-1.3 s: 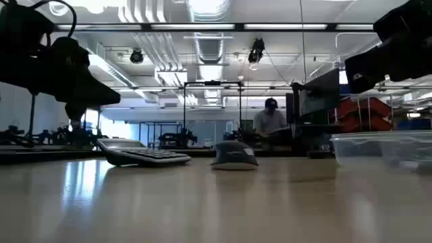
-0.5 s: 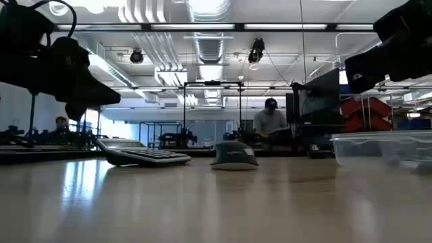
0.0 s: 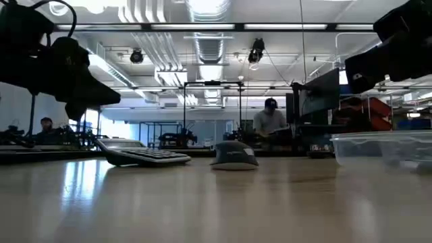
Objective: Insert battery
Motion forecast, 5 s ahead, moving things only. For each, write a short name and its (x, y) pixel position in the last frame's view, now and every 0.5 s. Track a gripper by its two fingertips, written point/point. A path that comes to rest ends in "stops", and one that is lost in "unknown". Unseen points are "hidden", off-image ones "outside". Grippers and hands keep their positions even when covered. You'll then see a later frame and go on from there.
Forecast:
desktop calculator: (143, 153) (143, 153) (143, 153) (143, 153) (143, 153) (143, 153) (144, 153) (147, 153) (149, 153) (153, 153) (164, 151)
left gripper: (120, 101)/(120, 96) (120, 101)/(120, 96) (120, 101)/(120, 96) (120, 101)/(120, 96) (124, 87)/(124, 82) (117, 95)/(119, 89) (107, 116)/(112, 108) (104, 135)/(115, 124) (109, 152)/(122, 140) (126, 159)/(139, 146) (142, 159)/(154, 144)
right gripper: (352, 92)/(346, 62) (352, 91)/(346, 62) (351, 90)/(345, 61) (351, 90)/(344, 61) (337, 68)/(335, 57) (319, 60)/(319, 56) (297, 62)/(297, 57) (267, 70)/(267, 59) (247, 76)/(247, 61) stops

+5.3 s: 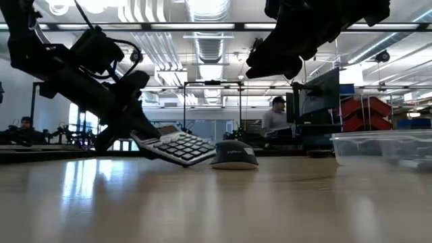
desktop calculator: (174, 146) (181, 122) (187, 98) (191, 79) (190, 67) (189, 61) (178, 82) (152, 115) (151, 128) (150, 140) (151, 149)
left gripper: (153, 157)/(160, 137) (159, 126)/(165, 111) (165, 94)/(171, 86) (168, 71)/(173, 66) (164, 61)/(169, 56) (158, 58)/(163, 53) (137, 84)/(141, 80) (108, 103)/(112, 99) (110, 113)/(110, 106) (111, 123)/(107, 114) (114, 130)/(109, 120)
right gripper: (247, 76)/(247, 61) (238, 72)/(236, 61) (228, 68)/(225, 61) (217, 66)/(213, 55) (202, 66)/(199, 40) (191, 69)/(191, 35) (189, 92)/(193, 73) (164, 140)/(167, 117) (166, 149)/(168, 127) (168, 157)/(170, 136) (215, 141)/(213, 126)

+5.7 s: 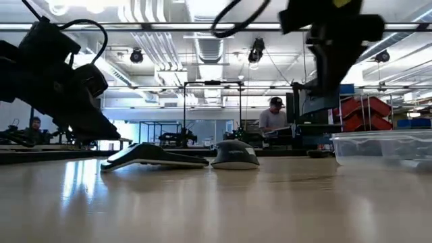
black and copper battery: (398, 162) (398, 162) (398, 162) (398, 162) (398, 162) (397, 162) (393, 162) (390, 162) (377, 149) (318, 111) (240, 112)
left gripper: (119, 138)/(117, 129) (127, 132)/(125, 124) (128, 130)/(127, 123) (128, 133)/(126, 124) (127, 134)/(125, 126) (126, 135)/(124, 127) (123, 134)/(120, 126) (119, 145)/(114, 135) (104, 163)/(103, 156) (108, 166)/(111, 157) (105, 169)/(110, 159)
right gripper: (321, 97)/(315, 93) (402, 111)/(397, 107) (420, 137)/(413, 134) (413, 156)/(406, 153) (409, 161)/(400, 159) (404, 163)/(395, 161) (397, 163)/(390, 161) (393, 163)/(387, 161) (380, 151)/(374, 149) (318, 114)/(312, 111) (239, 118)/(231, 112)

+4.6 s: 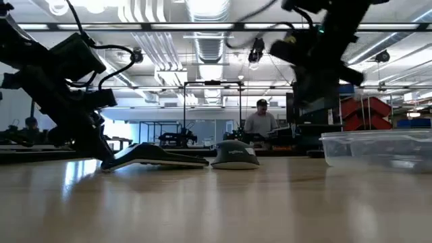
desktop calculator: (153, 157) (152, 158) (144, 160) (160, 158) (165, 159) stops
gray computer mouse: (235, 155) (238, 155) (239, 155) (242, 155) stops
black and copper battery: (306, 103) (223, 115) (215, 152) (222, 159) (223, 130) (201, 107) (174, 88) (153, 72) (151, 67) (137, 43) (131, 15)
left gripper: (109, 167)/(113, 157) (104, 169)/(109, 159) (84, 171)/(94, 161) (105, 176)/(121, 168) (112, 164)/(121, 161) (124, 133)/(127, 126) (138, 98)/(138, 86) (151, 69)/(147, 52) (154, 61)/(153, 47) (145, 39)/(148, 13) (141, 14)/(139, 0)
right gripper: (305, 106)/(299, 103) (223, 121)/(214, 115) (214, 160)/(207, 156) (222, 167)/(216, 164) (222, 138)/(217, 134) (200, 113)/(195, 108) (172, 91)/(167, 84) (150, 73)/(145, 65) (148, 69)/(143, 61) (135, 45)/(131, 37) (129, 16)/(126, 9)

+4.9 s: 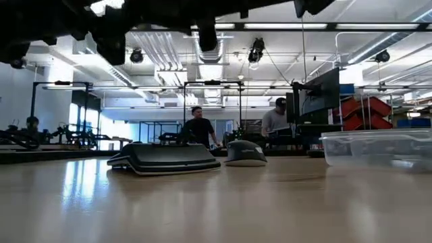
black and copper battery: (130, 16) (135, 10) (135, 10) (136, 17) (136, 18) (136, 18) (143, 30) (159, 58) (183, 97) (179, 131) (176, 134)
left gripper: (140, 16)/(138, 0) (143, 7)/(142, 0) (143, 6)/(142, 0) (145, 9)/(144, 3) (145, 10)/(144, 5) (145, 10)/(144, 5) (153, 23)/(153, 16) (171, 55)/(173, 43) (194, 95)/(200, 86) (190, 126)/(198, 119) (187, 128)/(194, 122)
right gripper: (128, 18)/(125, 11) (133, 9)/(130, 3) (133, 9)/(130, 3) (134, 16)/(131, 9) (135, 18)/(132, 11) (138, 20)/(134, 11) (173, 41)/(168, 32) (254, 90)/(249, 86) (283, 107)/(279, 104) (300, 103)/(296, 99) (285, 104)/(281, 99)

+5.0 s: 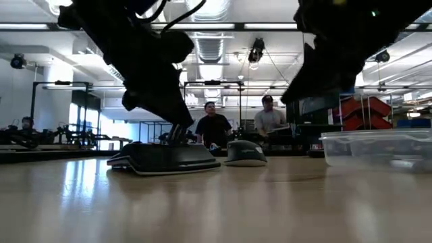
desktop calculator: (165, 159) (162, 159) (159, 159) (156, 160) (154, 160) (154, 160) (154, 160) (153, 160) (151, 160) (146, 161) (139, 161)
black and copper battery: (176, 134) (172, 138) (167, 141) (163, 143) (159, 142) (159, 142) (159, 142) (158, 142) (154, 142) (150, 143) (146, 143)
left gripper: (187, 128)/(194, 122) (184, 135)/(191, 129) (181, 142)/(189, 136) (180, 144)/(187, 139) (176, 134)/(182, 128) (151, 116)/(155, 110) (120, 118)/(124, 114) (116, 139)/(121, 135) (113, 146)/(119, 142) (105, 145)/(112, 142) (91, 143)/(102, 141)
right gripper: (285, 104)/(281, 99) (279, 109)/(275, 104) (273, 115)/(269, 110) (268, 118)/(264, 112) (255, 111)/(251, 105) (218, 108)/(215, 102) (181, 122)/(177, 116) (173, 134)/(168, 129) (169, 144)/(165, 140) (165, 146)/(161, 141) (163, 145)/(159, 140)

